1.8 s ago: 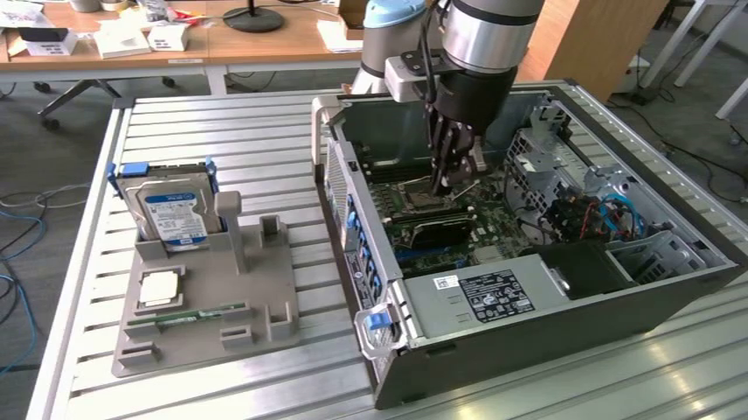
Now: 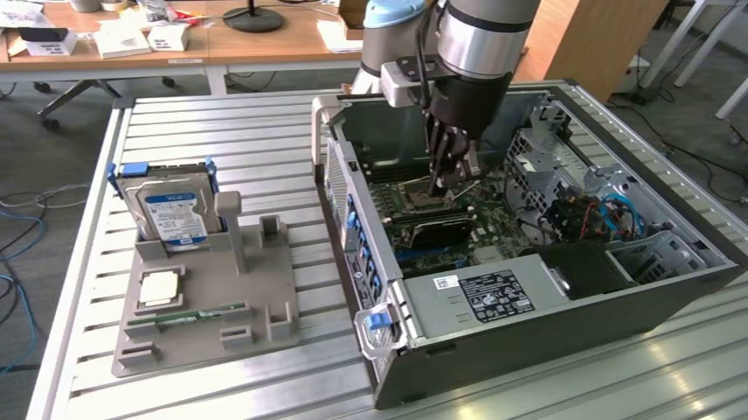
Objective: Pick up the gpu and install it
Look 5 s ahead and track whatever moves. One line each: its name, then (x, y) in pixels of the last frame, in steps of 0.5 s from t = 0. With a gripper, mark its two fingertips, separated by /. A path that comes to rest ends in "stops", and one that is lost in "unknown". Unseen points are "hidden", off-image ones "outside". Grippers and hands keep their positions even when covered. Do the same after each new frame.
gripper: (435, 193)/(435, 194) (434, 198)/(434, 198) (432, 203)/(433, 203) (431, 207)/(431, 208) (430, 211)/(430, 212) (429, 212)/(430, 212) (428, 215)/(428, 215) stops

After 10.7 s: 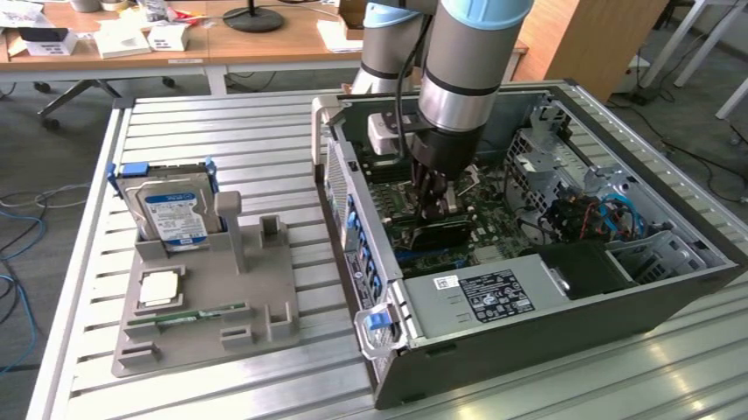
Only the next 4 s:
gripper: (422, 222)/(422, 222) (420, 223)/(420, 223) (419, 223)/(419, 223) (419, 223)/(419, 223) (420, 219)/(421, 219) (423, 210)/(423, 210) (425, 201)/(425, 202) (426, 200)/(426, 201) (431, 199)/(432, 200)

